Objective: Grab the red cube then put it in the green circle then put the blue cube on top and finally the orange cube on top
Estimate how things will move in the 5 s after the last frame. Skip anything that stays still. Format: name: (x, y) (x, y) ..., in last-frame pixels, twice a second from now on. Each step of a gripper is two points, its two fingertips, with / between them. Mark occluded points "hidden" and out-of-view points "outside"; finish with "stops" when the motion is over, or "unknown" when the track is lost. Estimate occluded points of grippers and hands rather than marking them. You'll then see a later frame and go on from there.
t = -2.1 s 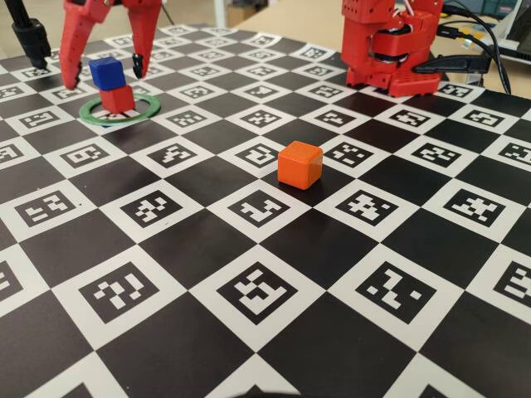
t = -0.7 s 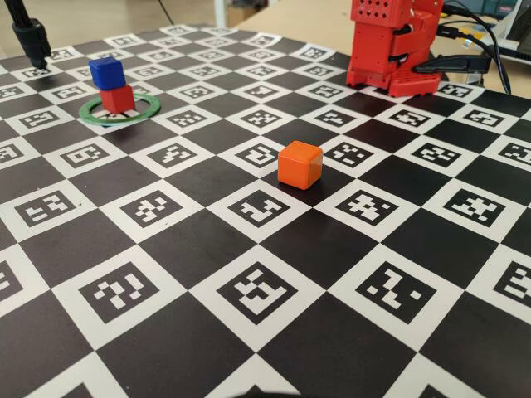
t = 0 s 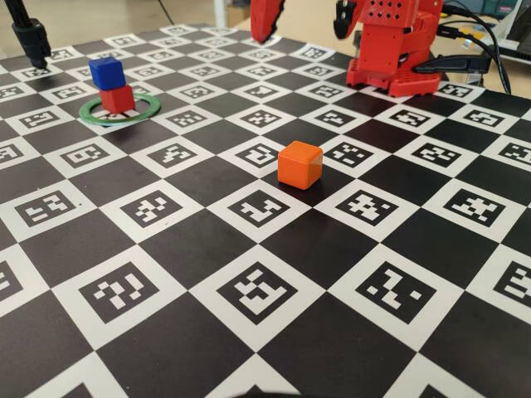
orange cube: (300, 165) (300, 165) (300, 165) (300, 165) (300, 165) (300, 165) (303, 162) (308, 152) (284, 78) (244, 24) (190, 22)
red robot gripper: (261, 43)/(341, 39) (267, 118)/(335, 99) (267, 162)/(329, 137) (267, 182)/(324, 151) (269, 190)/(320, 155) (271, 198)/(316, 158) (289, 190)/(314, 160) (298, 179)/(318, 150) (271, 103)/(295, 83) (227, 45)/(257, 34) (172, 41)/(205, 33)

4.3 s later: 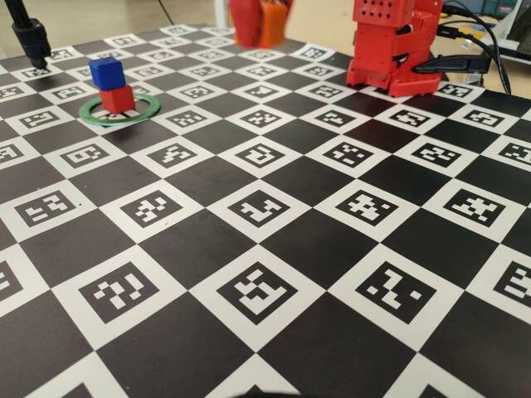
orange cube: (265, 24) (212, 23) (158, 22) (104, 21) (107, 33) (112, 40) (110, 43) (108, 44) (106, 45) (100, 47) (99, 47)
red robot gripper: (249, 47)/(278, 35) (194, 43)/(226, 34) (139, 38)/(174, 33) (84, 34)/(122, 32) (88, 47)/(125, 43) (93, 54)/(130, 49) (91, 57)/(128, 52) (89, 57)/(126, 53) (87, 58)/(124, 54) (71, 57)/(122, 55) (50, 55)/(123, 55)

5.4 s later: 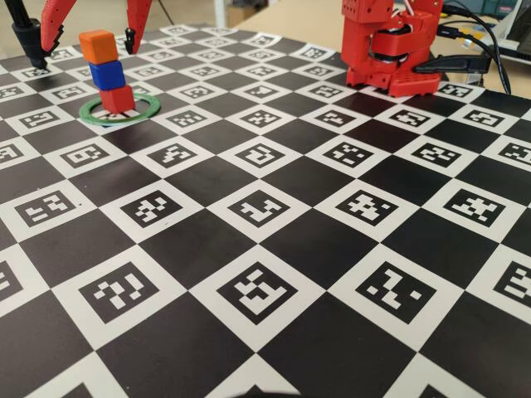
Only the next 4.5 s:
red robot gripper: (48, 55)/(132, 54) outside outside outside outside (304, 83)/(300, 85) (310, 95)/(305, 96) (318, 104)/(312, 105) stops

